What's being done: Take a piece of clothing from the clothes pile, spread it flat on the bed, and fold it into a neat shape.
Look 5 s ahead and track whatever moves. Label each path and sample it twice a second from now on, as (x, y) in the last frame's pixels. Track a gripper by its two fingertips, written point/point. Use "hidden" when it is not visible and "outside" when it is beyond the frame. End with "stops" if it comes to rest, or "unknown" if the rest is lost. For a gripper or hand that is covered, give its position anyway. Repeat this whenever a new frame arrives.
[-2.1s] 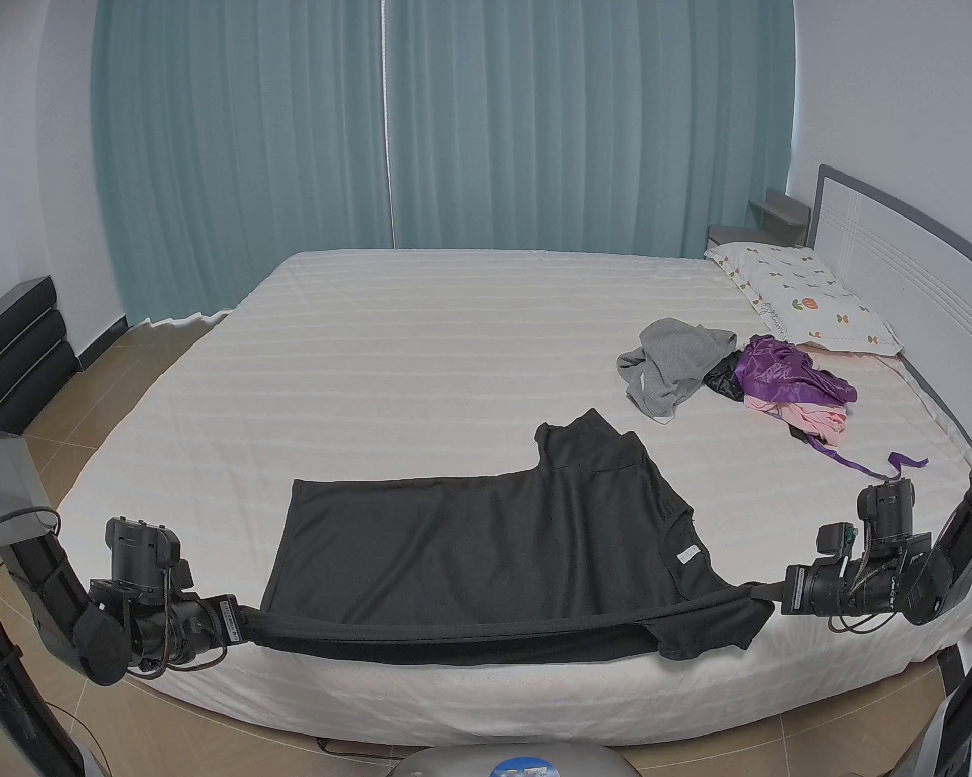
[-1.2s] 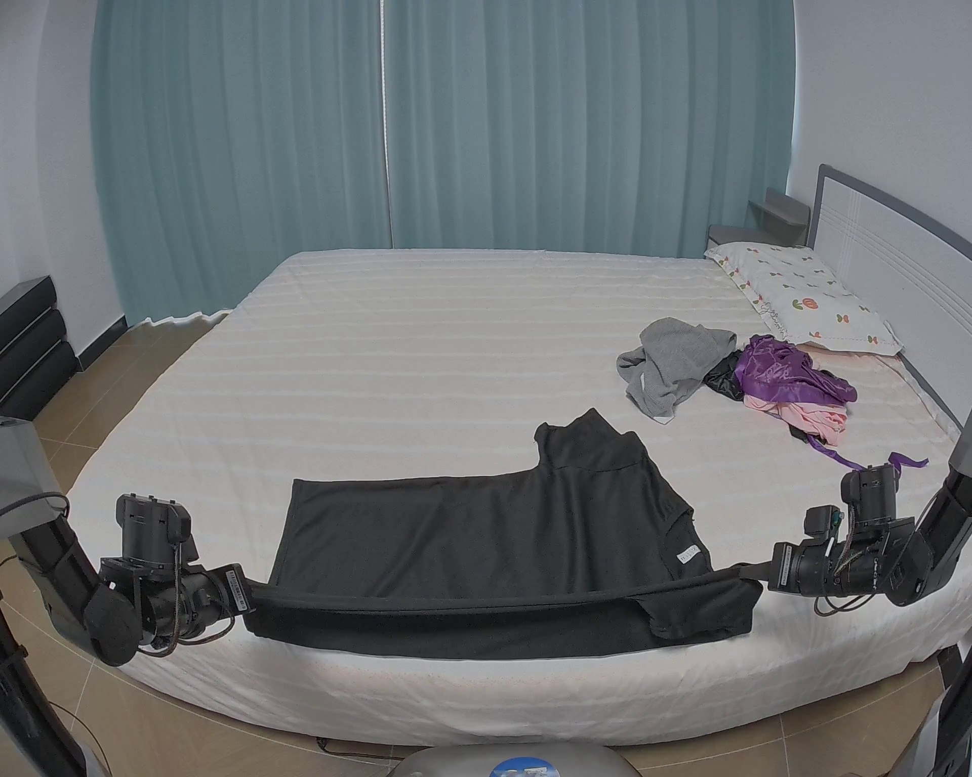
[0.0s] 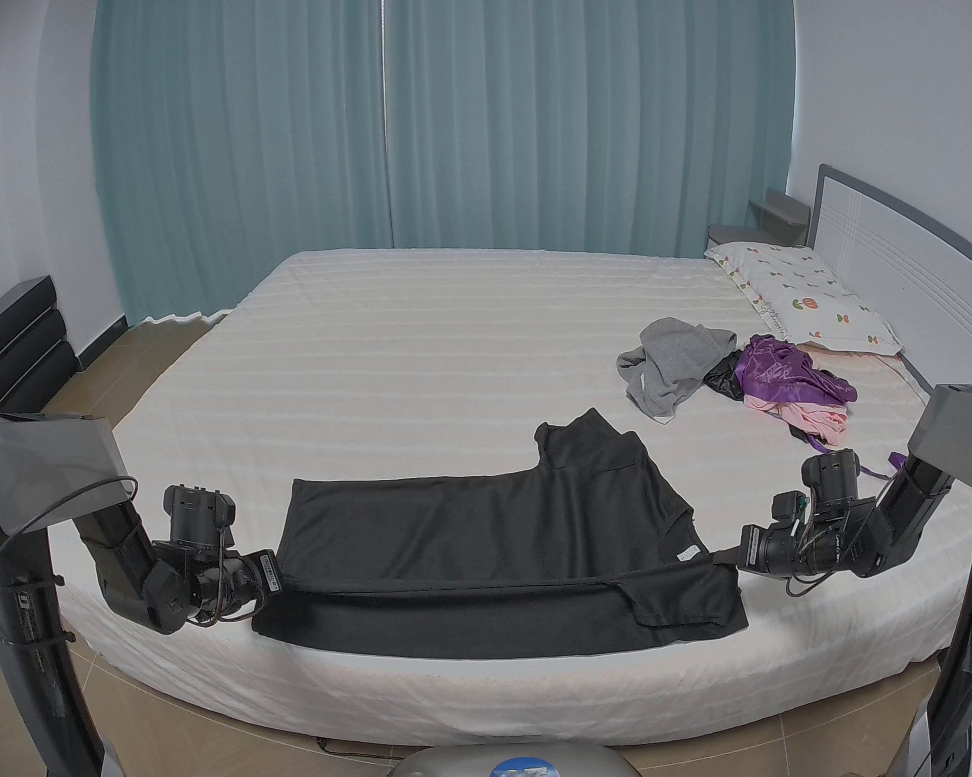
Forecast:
black T-shirt: (509, 554) (509, 554) (509, 554) (509, 558) (509, 575) stops
robot's left gripper: (266, 576)/(270, 575) (277, 578)/(281, 577) (247, 583)/(301, 559) (228, 573)/(277, 536) (258, 599)/(306, 562) (295, 644)/(351, 611) (291, 639)/(348, 611) (282, 600)/(333, 566) (265, 569)/(304, 522) (271, 597)/(314, 554) (306, 628)/(360, 591)
robot's right gripper: (718, 559)/(720, 559) (698, 564)/(707, 567) (688, 555)/(730, 575) (711, 558)/(746, 588) (711, 571)/(746, 603) (706, 583)/(742, 613) stops

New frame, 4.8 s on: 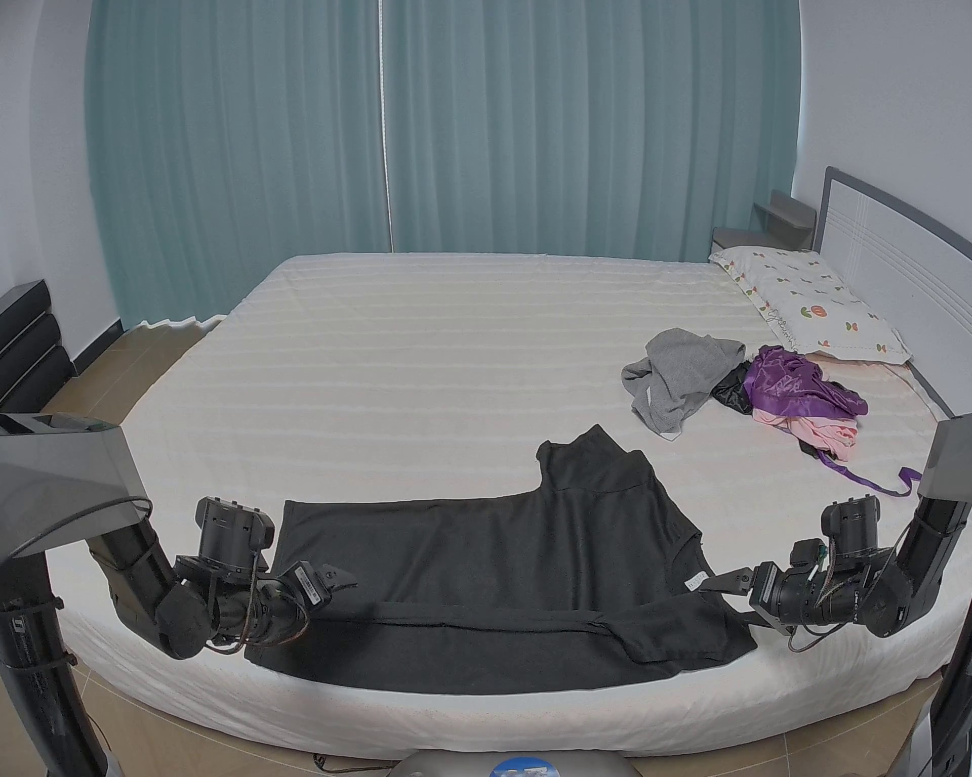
robot's left gripper: (301, 621)/(352, 582) (316, 635)/(374, 601) (311, 623)/(370, 596) (290, 576)/(336, 535) (268, 565)/(306, 518) (266, 598)/(310, 557) (286, 584)/(290, 580) (278, 580)/(281, 578) (273, 578)/(276, 575) stops
robot's right gripper: (704, 586)/(740, 616) (703, 587)/(740, 616) (695, 592)/(733, 620) (692, 591)/(729, 618) (692, 596)/(730, 623) (693, 598)/(731, 625) (693, 583)/(732, 609) (682, 582)/(725, 596) (677, 582)/(719, 593) (701, 583)/(703, 584) (713, 575)/(715, 575)

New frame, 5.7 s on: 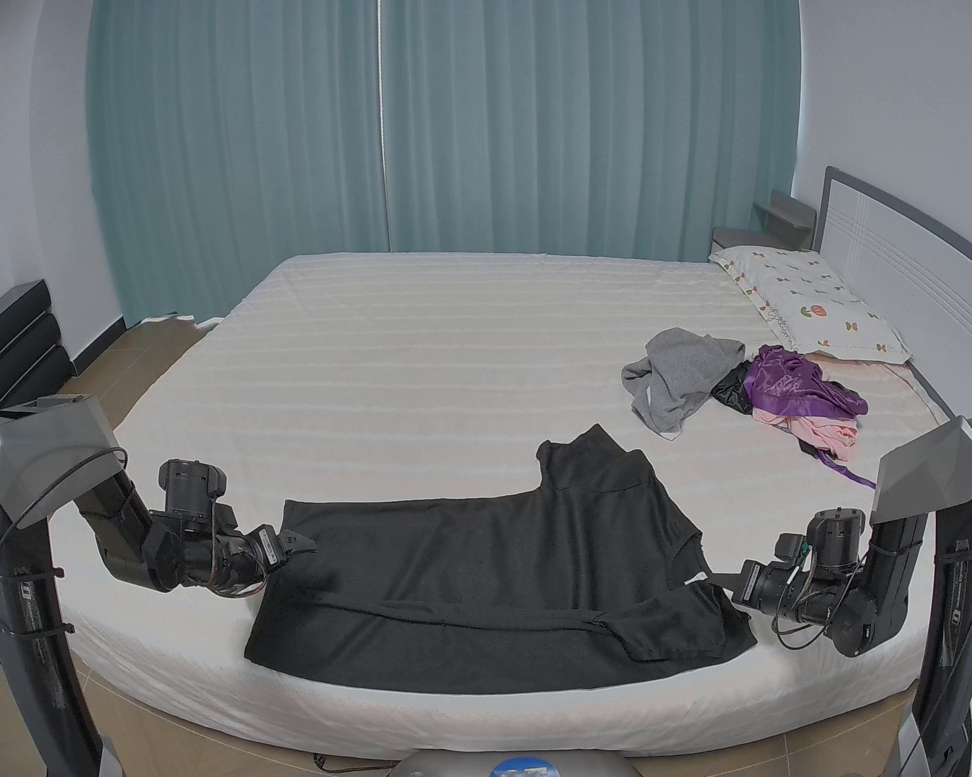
robot's left gripper: (266, 577)/(314, 549) (269, 586)/(319, 562) (276, 587)/(279, 585) (260, 585)/(263, 583) (247, 583)/(250, 582) (246, 577)/(249, 575) (253, 576)/(255, 574) (261, 583)/(263, 581) (260, 584)/(263, 582) (240, 603)/(289, 572) (230, 598)/(274, 558)
robot's right gripper: (713, 578)/(715, 579) (710, 581)/(712, 582) (710, 583)/(712, 584) (718, 573)/(720, 574) (736, 562)/(738, 563) (744, 552)/(746, 553) (728, 556)/(730, 557) (713, 553)/(715, 554) (709, 551)/(711, 552) (688, 543)/(723, 561) (704, 547)/(735, 579)

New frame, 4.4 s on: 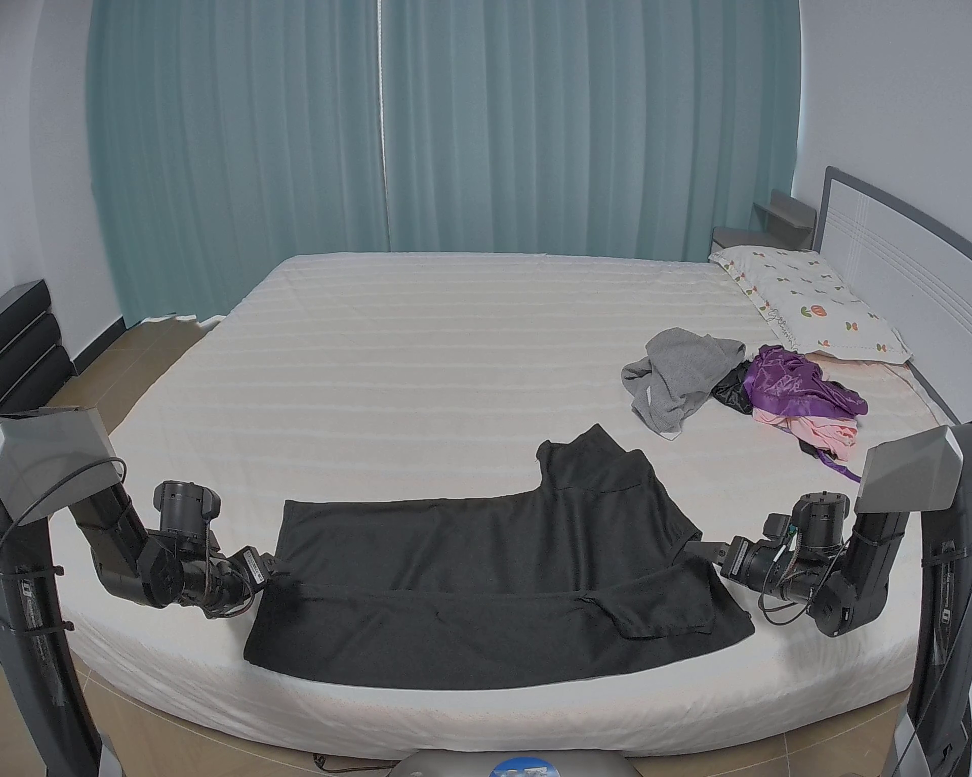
black T-shirt: (509, 578) (509, 578) (509, 583) (509, 603) stops
robot's left gripper: (242, 601)/(287, 572) (233, 600)/(278, 563) (227, 593)/(267, 547) (228, 585)/(267, 540) (247, 518)/(285, 477) (275, 519)/(318, 491) (279, 535)/(321, 507) (291, 517)/(294, 515) (281, 508)/(284, 505) stops
robot's right gripper: (690, 546)/(719, 561) (700, 549)/(734, 576) (708, 551)/(737, 586) (706, 555)/(736, 590) (701, 561)/(731, 595) (691, 575)/(722, 608) (689, 579)/(721, 611) (687, 576)/(719, 608) (664, 525)/(702, 552) (640, 457)/(684, 483) (630, 451)/(673, 476)

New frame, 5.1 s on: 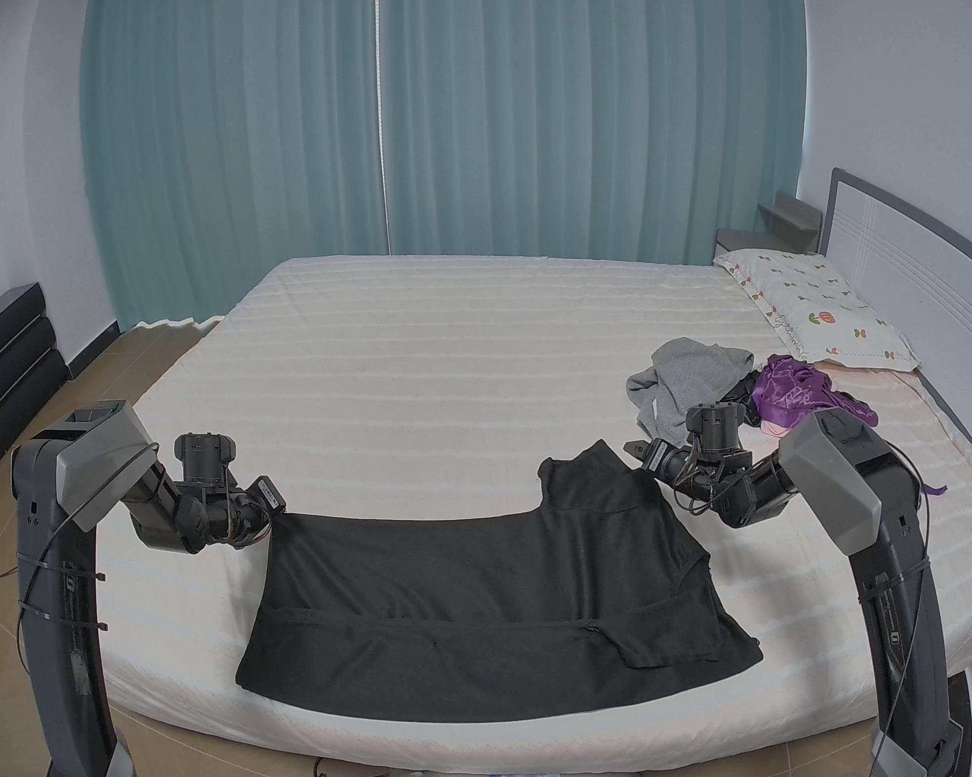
black T-shirt: (506, 601) (506, 601) (506, 601) (506, 601) (506, 601) (503, 598) (495, 589) (493, 594) (492, 601) (492, 615) (499, 631)
robot's left gripper: (280, 511)/(283, 509) (280, 510)/(283, 508) (280, 510)/(283, 508) (280, 510)/(283, 508) (280, 509)/(283, 507) (271, 503)/(273, 500) (263, 484)/(266, 481) (261, 487)/(264, 484) (254, 496)/(257, 493) (249, 518)/(252, 515) (250, 563)/(254, 561)
robot's right gripper: (629, 449)/(672, 474) (637, 458)/(661, 472) (654, 466)/(656, 468) (641, 459)/(659, 470) (638, 469)/(651, 477) (653, 465)/(655, 466) (666, 444)/(668, 446) (670, 455)/(673, 457) (687, 470)/(689, 472) (704, 507)/(707, 509) (707, 570)/(710, 571)

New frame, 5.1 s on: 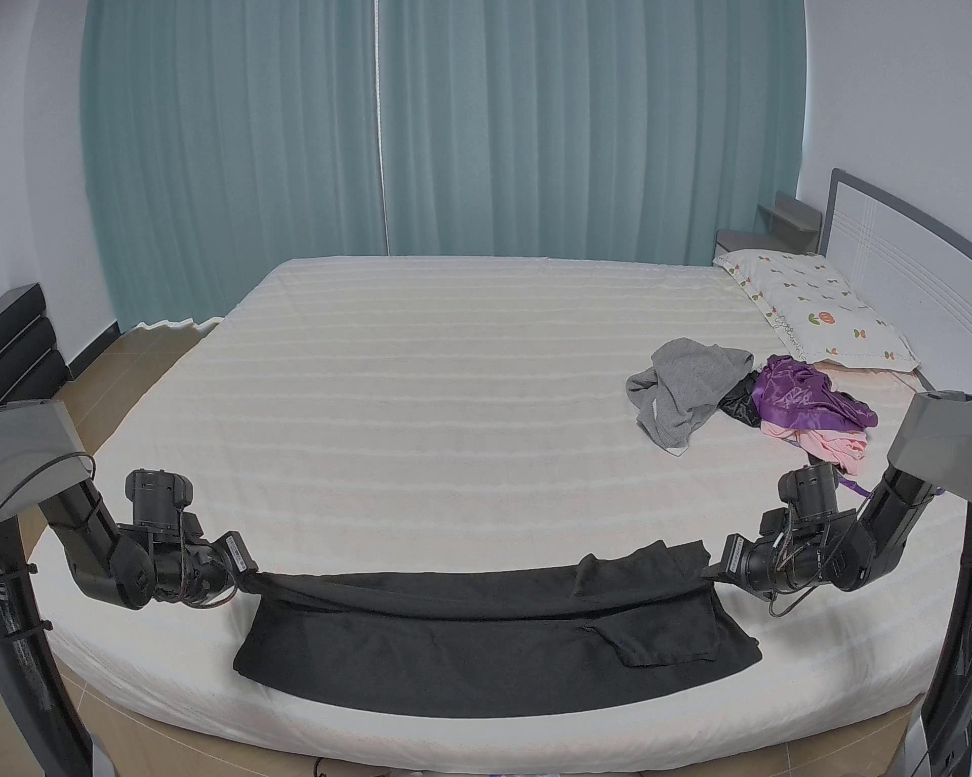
robot's left gripper: (252, 570)/(255, 568) (241, 598)/(271, 579) (233, 572)/(281, 540) (254, 578)/(296, 554) (266, 571)/(269, 569) (261, 562)/(263, 560) (258, 564)/(266, 557) (227, 591)/(267, 550) (227, 638)/(266, 594) (235, 647)/(277, 607) (237, 651)/(279, 611)
robot's right gripper: (705, 574)/(708, 576) (693, 583)/(711, 592) (684, 539)/(725, 567) (681, 549)/(723, 575) (675, 546)/(718, 570) (700, 555)/(702, 556) (696, 545)/(720, 561) (701, 536)/(743, 566) (721, 550)/(754, 586) (716, 586)/(749, 622) (717, 591)/(749, 627)

